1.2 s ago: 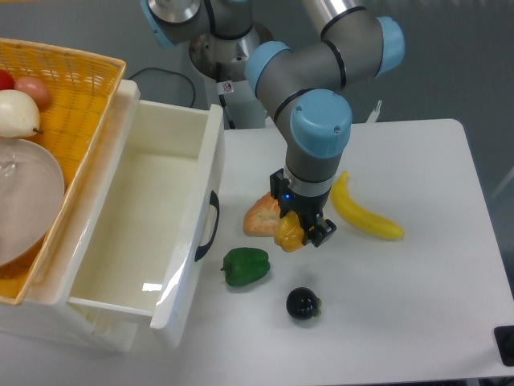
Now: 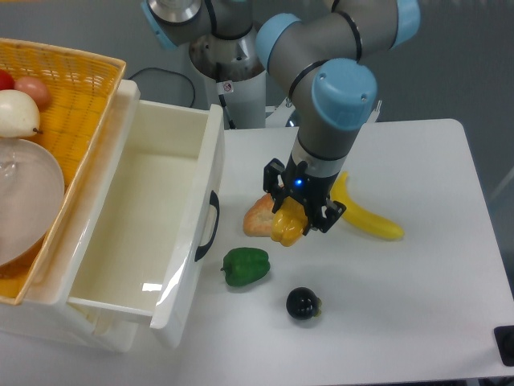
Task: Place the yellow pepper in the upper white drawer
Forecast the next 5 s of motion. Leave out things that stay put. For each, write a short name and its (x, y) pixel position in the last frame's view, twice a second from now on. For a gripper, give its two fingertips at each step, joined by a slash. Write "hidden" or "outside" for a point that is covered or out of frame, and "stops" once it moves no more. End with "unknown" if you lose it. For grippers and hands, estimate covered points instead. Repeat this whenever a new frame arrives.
yellow bell pepper: (289, 223) (282, 203) (263, 174) (241, 152) (216, 141) (193, 153) (179, 162) (169, 169) (166, 183) (169, 213) (171, 208)
gripper: (295, 228)/(280, 218) (296, 208)/(281, 198) (265, 181)/(250, 170) (248, 153)/(231, 143) (221, 148)/(202, 138) (200, 161)/(181, 151) (181, 169)/(162, 159) (176, 176)/(157, 165) (174, 184)/(152, 170) (189, 186)/(140, 156) (198, 193)/(150, 162)

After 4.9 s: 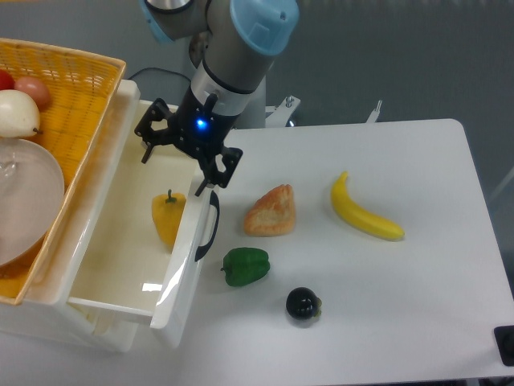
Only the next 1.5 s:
yellow bell pepper: (171, 219) (171, 188) (171, 206) (167, 200)
gripper: (194, 189)/(145, 159) (240, 203)/(193, 174) (307, 205)/(273, 171) (353, 233)/(319, 200)

